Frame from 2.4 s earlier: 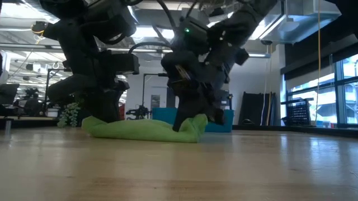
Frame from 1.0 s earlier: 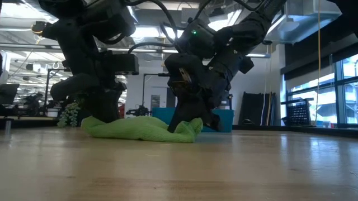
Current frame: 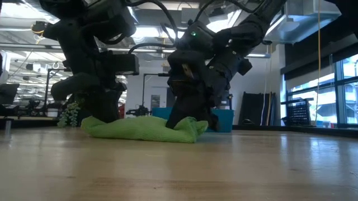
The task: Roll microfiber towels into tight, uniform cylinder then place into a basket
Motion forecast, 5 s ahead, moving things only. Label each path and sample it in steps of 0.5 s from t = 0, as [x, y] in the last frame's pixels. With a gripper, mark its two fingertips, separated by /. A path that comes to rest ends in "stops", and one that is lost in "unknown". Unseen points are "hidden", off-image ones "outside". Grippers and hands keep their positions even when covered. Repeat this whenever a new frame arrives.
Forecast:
robot's left gripper: [109, 139]/[109, 139] [109, 139]/[109, 139] [112, 137]/[112, 137] [115, 136]/[115, 136] [114, 136]/[114, 136] [118, 134]/[118, 134] [118, 133]/[118, 133] [118, 133]/[118, 133] [118, 133]/[118, 133] [119, 133]/[119, 133] [124, 131]/[124, 131]
robot's right gripper: [168, 129]/[173, 138] [171, 86]/[174, 93] [173, 77]/[172, 82] [153, 79]/[154, 80] [136, 100]/[140, 100] [135, 100]/[139, 101] [135, 100]/[139, 101] [136, 100]/[141, 100] [133, 99]/[146, 100] [133, 117]/[151, 114] [132, 139]/[151, 137]

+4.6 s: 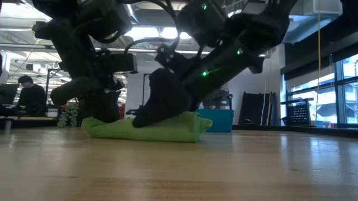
robot's left gripper: [119, 133]/[119, 133] [124, 131]/[124, 131] [125, 131]/[125, 131] [125, 130]/[125, 130] [126, 130]/[126, 130] [126, 130]/[126, 130] [126, 130]/[126, 130] [128, 129]/[128, 129] [128, 129]/[128, 129] [129, 125]/[127, 127] [123, 69]/[120, 67]
robot's right gripper: [133, 123]/[152, 120] [132, 139]/[151, 137] [127, 135]/[147, 137] [126, 134]/[146, 139] [131, 141]/[150, 142] [137, 143]/[151, 143] [144, 144]/[148, 144] [143, 142]/[145, 142] stops

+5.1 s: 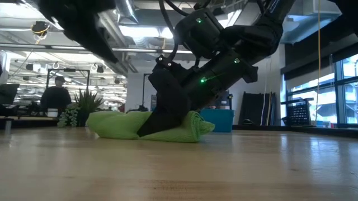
green microfiber towel: [150, 126] [145, 124] [144, 108] [171, 71] [187, 93] [193, 107] [189, 108] [190, 109] [191, 110] hidden hidden
robot's left gripper: [116, 61]/[113, 59] [98, 51]/[93, 49] [85, 53]/[80, 52] [76, 40]/[70, 37] [76, 41]/[70, 38] [82, 42]/[78, 40] [86, 45]/[83, 43] stops
robot's right gripper: [141, 140]/[143, 141] [135, 135]/[137, 135] [136, 117]/[138, 117] [164, 77]/[165, 77] [184, 96]/[184, 96] [184, 115]/[184, 115] [180, 114]/[180, 113] [185, 115]/[184, 114] [184, 115]/[183, 112] [184, 115]/[182, 111] [186, 89]/[185, 87]

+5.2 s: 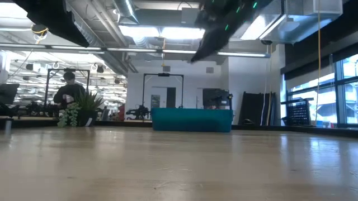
robot's left gripper: [87, 44]/[84, 42] [86, 33]/[85, 32] [69, 7]/[69, 7] [65, 20]/[65, 20] [42, 1]/[42, 1] [28, 3]/[28, 3] [56, 18]/[56, 18] [59, 19]/[58, 19] stops
robot's right gripper: [190, 64]/[188, 65] outside/[207, 1] outside [227, 2]/[226, 3] outside [267, 15]/[266, 15] [279, 49]/[278, 50] [285, 80]/[284, 81] [286, 80]/[285, 80] [297, 1]/[296, 2] outside

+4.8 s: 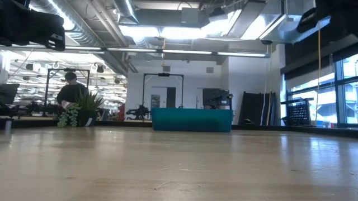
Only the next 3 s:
robot's right gripper: outside [293, 45]/[292, 46] stops

